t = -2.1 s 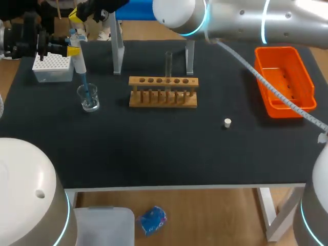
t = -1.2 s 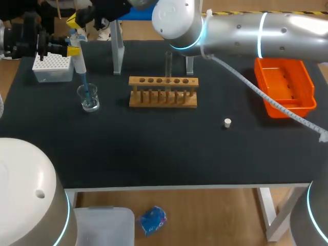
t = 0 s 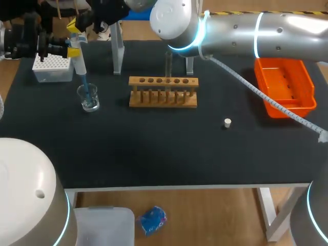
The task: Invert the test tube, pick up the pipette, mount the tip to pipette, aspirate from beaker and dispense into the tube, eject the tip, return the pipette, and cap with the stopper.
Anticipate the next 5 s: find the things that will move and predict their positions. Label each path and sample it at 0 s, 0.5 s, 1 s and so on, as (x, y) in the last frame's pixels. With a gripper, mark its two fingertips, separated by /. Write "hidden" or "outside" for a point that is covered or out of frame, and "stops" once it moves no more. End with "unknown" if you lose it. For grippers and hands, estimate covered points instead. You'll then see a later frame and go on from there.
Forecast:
robot's right gripper: (68, 31)/(68, 31) (70, 36)/(70, 36) (69, 34)/(69, 34) (65, 26)/(65, 25) (88, 23)/(88, 5) (161, 27)/(160, 6) (211, 52)/(209, 31) (200, 70)/(198, 50) (191, 69)/(189, 50) stops

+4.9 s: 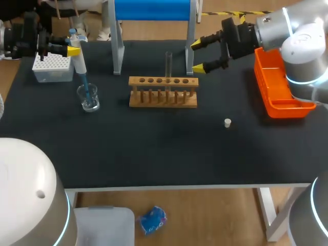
white pipette with blue tip: (79, 59) (78, 51) (76, 43) (75, 38) (75, 35) (75, 35) (79, 9) (112, 1) (136, 0) (153, 0) (156, 0)
robot's left gripper: (80, 45)/(80, 49) (78, 40)/(78, 45) (77, 26)/(77, 31) (75, 20)/(76, 25) (76, 19)/(76, 24) (76, 19)/(76, 25) outside outside outside stops

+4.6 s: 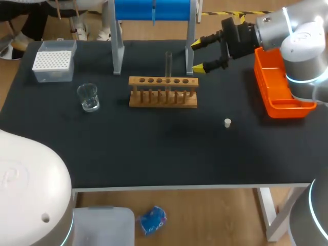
white pipette with blue tip: (153, 0) (157, 0) (164, 0) (169, 0) (169, 0) (169, 0) (169, 3) (168, 5) (167, 4) (167, 1) (167, 1)

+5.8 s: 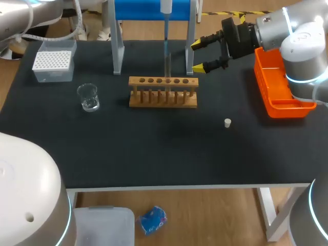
white pipette with blue tip: (166, 4) (167, 5) (169, 6) (169, 8) (169, 10) (170, 12) (170, 14) (170, 17) (169, 18) stops
robot's left gripper: outside outside outside outside outside outside outside outside outside stops

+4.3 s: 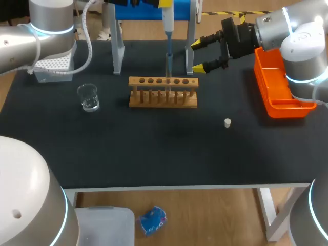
robot's right gripper: (191, 69)/(189, 50) (191, 69)/(189, 50) (191, 69)/(189, 50) (191, 69)/(189, 50) (191, 68)/(190, 49) (201, 59)/(200, 39) stops

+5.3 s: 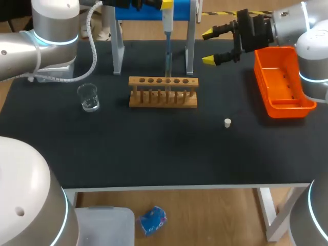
robot's right gripper: (201, 60)/(200, 39) (201, 60)/(200, 39) (201, 60)/(200, 39) (201, 60)/(200, 39) (201, 60)/(200, 39) (201, 60)/(200, 39) (201, 60)/(200, 39) (202, 55)/(202, 33) (210, 5)/outside outside outside

